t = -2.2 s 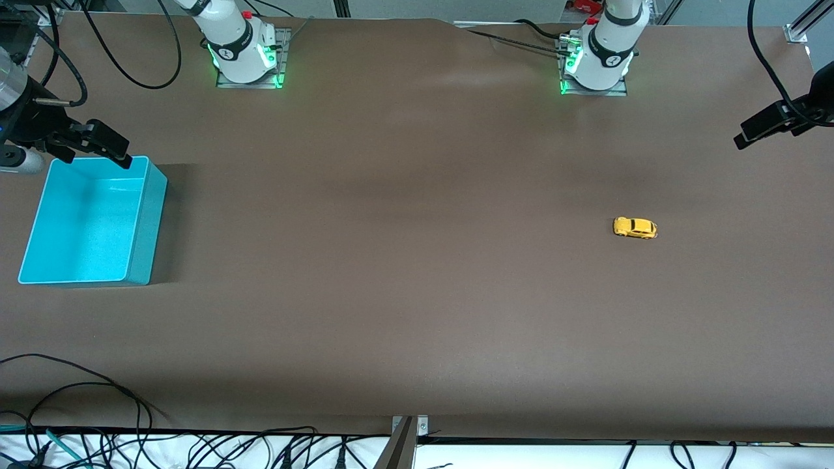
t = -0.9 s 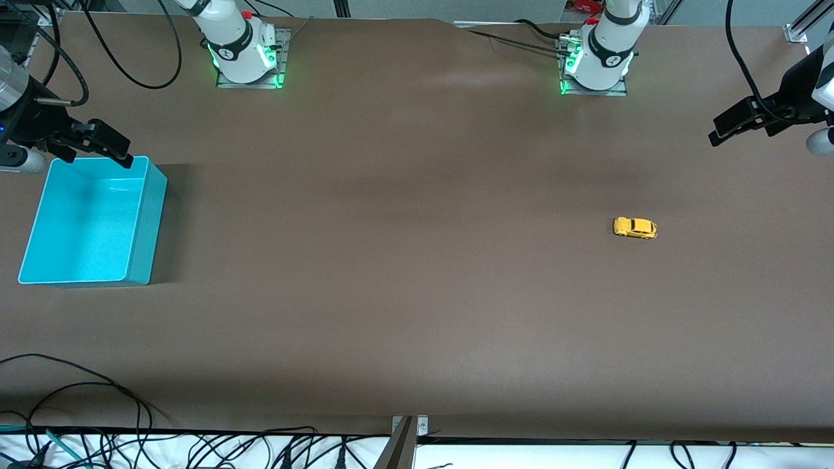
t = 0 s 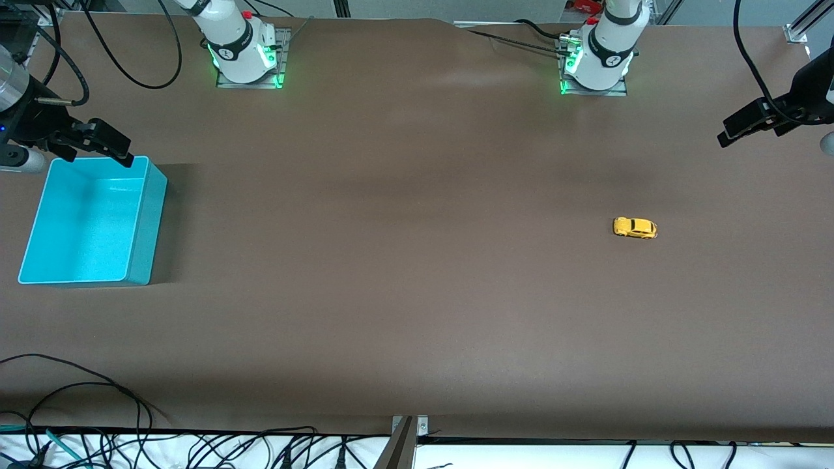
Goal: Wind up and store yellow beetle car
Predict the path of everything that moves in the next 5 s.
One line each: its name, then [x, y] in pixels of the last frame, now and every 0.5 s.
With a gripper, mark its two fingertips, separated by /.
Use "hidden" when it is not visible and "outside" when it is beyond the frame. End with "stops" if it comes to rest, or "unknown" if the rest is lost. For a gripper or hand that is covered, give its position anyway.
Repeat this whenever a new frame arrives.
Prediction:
robot's left gripper: [722, 140]/[772, 131] [722, 141]/[772, 131] [717, 148]/[765, 137] [707, 169]/[753, 158] [678, 200]/[719, 191] [661, 211]/[702, 213] [660, 216]/[694, 236] [655, 210]/[678, 240] [658, 210]/[668, 241] [652, 209]/[658, 239] [638, 208]/[641, 241]

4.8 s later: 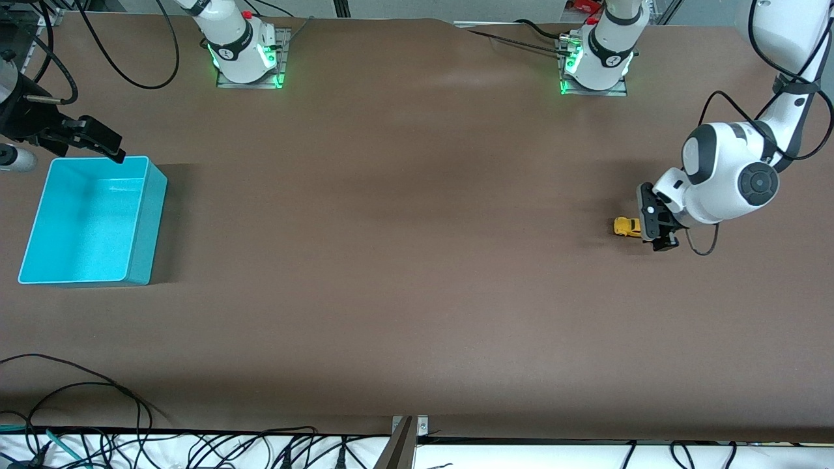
yellow beetle toy car: [635, 228] [635, 228] [635, 228] [635, 227] [636, 227] [642, 227] [651, 227] [665, 227] [684, 222] [703, 220] [717, 219]
robot's left gripper: [643, 208]/[647, 240] [636, 212]/[638, 245] [641, 215]/[641, 243] [640, 215]/[640, 238] [640, 219]/[640, 235] [645, 219]/[646, 234] [653, 219]/[654, 234] [669, 218]/[670, 234] [687, 215]/[688, 230] [704, 212]/[706, 227] [725, 212]/[727, 227]

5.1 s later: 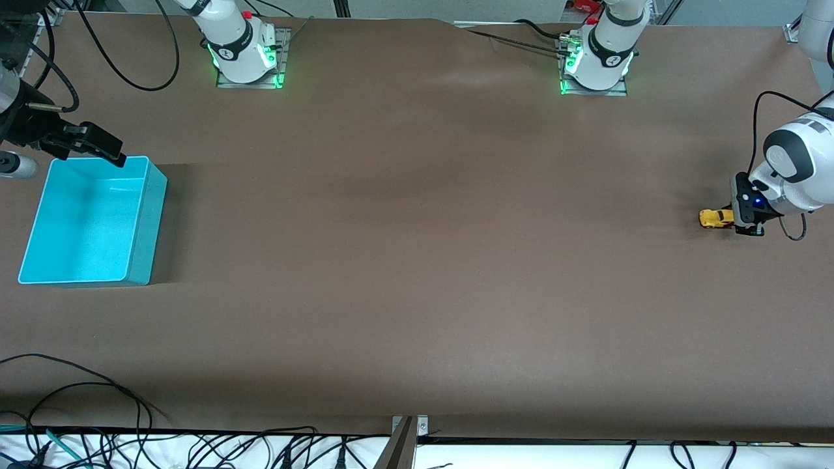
yellow beetle toy car: [721, 219] [714, 218] [638, 222] [496, 230] [282, 252] [196, 266] [185, 268] stops
robot's left gripper: [725, 212]/[727, 227] [718, 205]/[722, 230] [724, 205]/[729, 235] [726, 206]/[731, 237] [726, 206]/[731, 237] [725, 207]/[730, 238] [733, 210]/[738, 242] [759, 214]/[767, 248] [788, 212]/[804, 248] [785, 179]/[822, 215] [746, 149]/[797, 174]
robot's right gripper: [69, 156]/[121, 162] [69, 156]/[121, 162] [69, 156]/[121, 162] [69, 156]/[121, 162] [69, 156]/[121, 162] [70, 157]/[122, 163] [72, 159]/[123, 165] [102, 188]/[146, 201] [144, 218]/[169, 247] [164, 242]/[168, 276] [178, 246]/[177, 279]

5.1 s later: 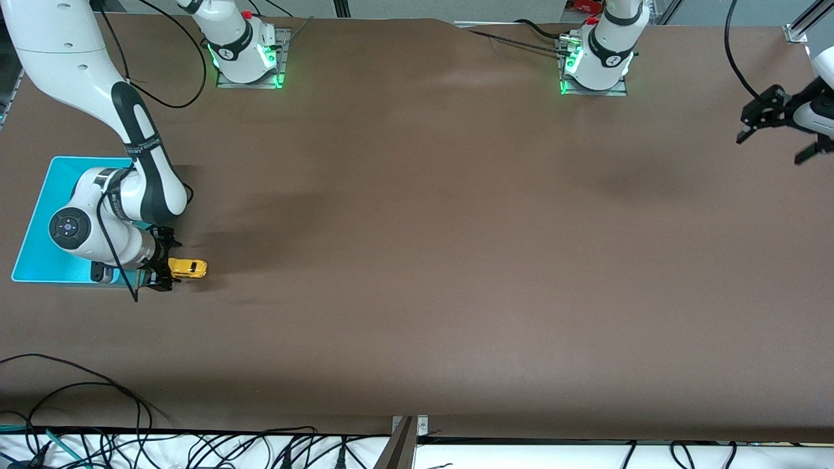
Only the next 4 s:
yellow beetle toy car: [185, 268] [185, 265] [152, 246] [113, 225] [99, 217] [105, 217] stops
robot's left gripper: [740, 140]/[792, 158] [739, 99]/[795, 106] [714, 111]/[768, 112] [720, 118]/[773, 117] [726, 118]/[779, 116] [732, 125]/[786, 122] stops
robot's right gripper: [178, 248]/[178, 281] [182, 258]/[181, 274] [162, 255]/[162, 272] [106, 230]/[117, 245] [86, 214]/[103, 222] [93, 215]/[113, 222] [37, 212]/[76, 225] outside/[46, 221] [76, 202]/[124, 203]

